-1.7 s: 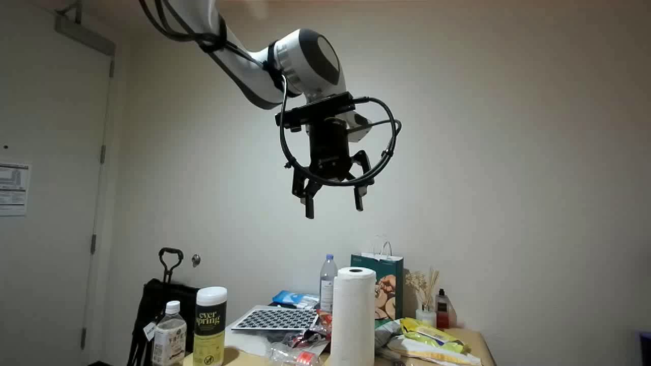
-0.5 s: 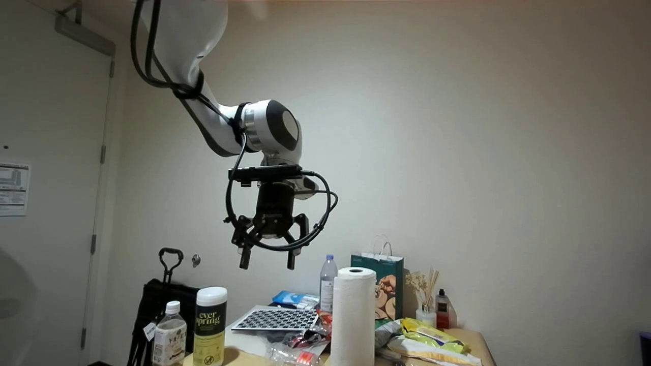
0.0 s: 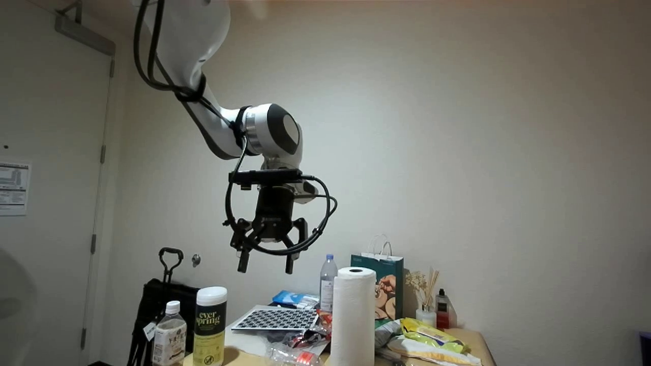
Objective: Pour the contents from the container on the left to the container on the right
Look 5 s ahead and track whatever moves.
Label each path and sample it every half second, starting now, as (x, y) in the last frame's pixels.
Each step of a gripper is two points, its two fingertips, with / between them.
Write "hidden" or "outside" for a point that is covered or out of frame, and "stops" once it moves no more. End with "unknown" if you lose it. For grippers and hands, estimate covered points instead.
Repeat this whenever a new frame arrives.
gripper: (288, 274)/(245, 273) (272, 315)/(230, 314) (273, 315)/(230, 316) (249, 330)/(208, 326) (245, 348)/(204, 343) outside/(211, 365) outside outside outside outside outside

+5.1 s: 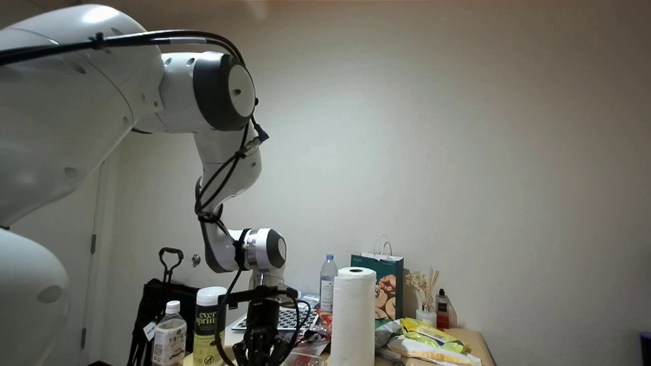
clear plastic container: hidden (295, 365) (300, 362) (306, 358) (310, 356) hidden (298, 360) (299, 335) (307, 321) (312, 329) (308, 339)
small red pieces: hidden hidden hidden hidden hidden hidden hidden (301, 329) (308, 333) (313, 341) (307, 350)
gripper: outside outside outside outside (287, 356)/(284, 355) (279, 347)/(276, 345) outside (279, 323)/(276, 321) (294, 288)/(292, 286) (298, 305)/(296, 303) (294, 317)/(292, 315)

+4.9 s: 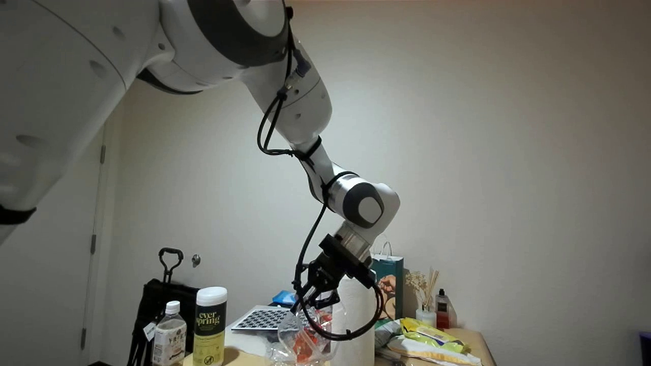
clear plastic container: (308, 339) (308, 345) (315, 349) (333, 349) (351, 349) (344, 347) (332, 348) (321, 352) (313, 355) (311, 327) (309, 305)
small red pieces: (307, 349) (307, 356) (315, 360) (333, 361) (351, 362) (343, 358) (329, 357) (318, 360) (309, 362) (309, 338) (309, 319)
gripper: (294, 314)/(292, 312) (295, 321)/(293, 319) (302, 330)/(300, 328) (314, 337)/(311, 336) (339, 340)/(336, 339) (331, 337)/(328, 337) (312, 332)/(309, 331) (308, 338)/(305, 337) (299, 352)/(297, 351) (307, 334)/(305, 332) (301, 289)/(299, 287)

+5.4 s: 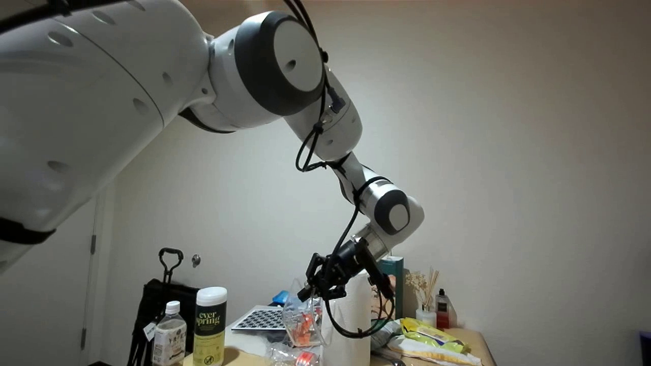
clear plastic container: (307, 315) (318, 329) (311, 314) (312, 288) (317, 302) (319, 324) (333, 327) (345, 325) (337, 327) (341, 333) (346, 332)
small red pieces: (305, 328) (312, 348) (308, 329) (312, 305) (313, 320) (314, 345) (331, 348) (339, 346) (337, 353) (337, 358) (342, 358)
gripper: (300, 301)/(299, 298) (316, 320)/(314, 318) (310, 305)/(309, 303) (312, 273)/(311, 271) (318, 296)/(317, 294) (319, 320)/(318, 318) (334, 324)/(333, 321) (342, 320)/(342, 318) (334, 322)/(333, 320) (338, 328)/(338, 326) (343, 328)/(343, 326)

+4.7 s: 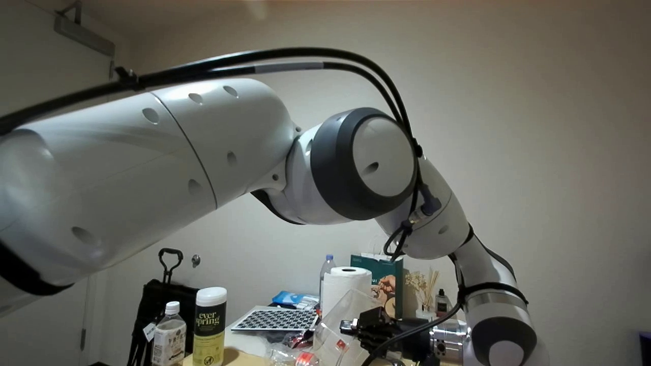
clear plastic container: (344, 334) (346, 330) (337, 325) (337, 322) (338, 320) (339, 319) (342, 326) (343, 332) (342, 338) stops
small red pieces: (341, 360) (342, 357) (332, 353) (334, 350) (336, 347) (339, 345) (345, 350) (348, 354) (348, 359) stops
gripper: (340, 329)/(340, 327) (344, 325)/(343, 323) (332, 321)/(332, 319) (344, 323)/(343, 320) (347, 322)/(346, 319) (334, 315)/(333, 313) (337, 322)/(336, 320) (339, 326)/(339, 324) (340, 332)/(339, 330) (339, 336)/(338, 334) (339, 343)/(338, 341)

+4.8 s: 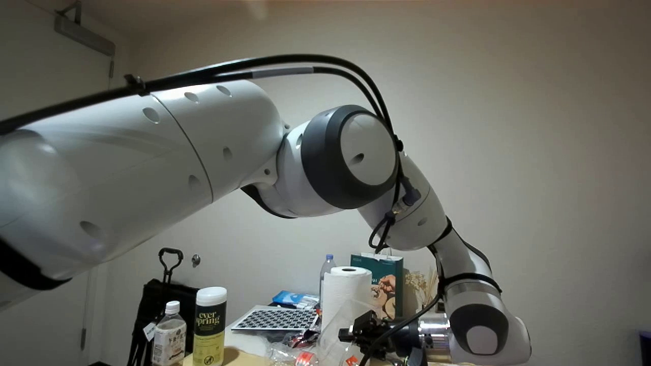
clear plastic container: (345, 342) (350, 335) (356, 329) (361, 323) (364, 326) (366, 329) (368, 336) (360, 362) (324, 359) (290, 355) (266, 358)
gripper: (339, 338)/(339, 336) (338, 349)/(337, 348) (340, 353)/(339, 352) (351, 321)/(350, 320) (346, 291)/(344, 290) (350, 314)/(348, 314) (350, 331)/(348, 331) (335, 359)/(332, 358) (317, 343)/(314, 342) (261, 352)/(258, 351) (241, 353)/(238, 352)

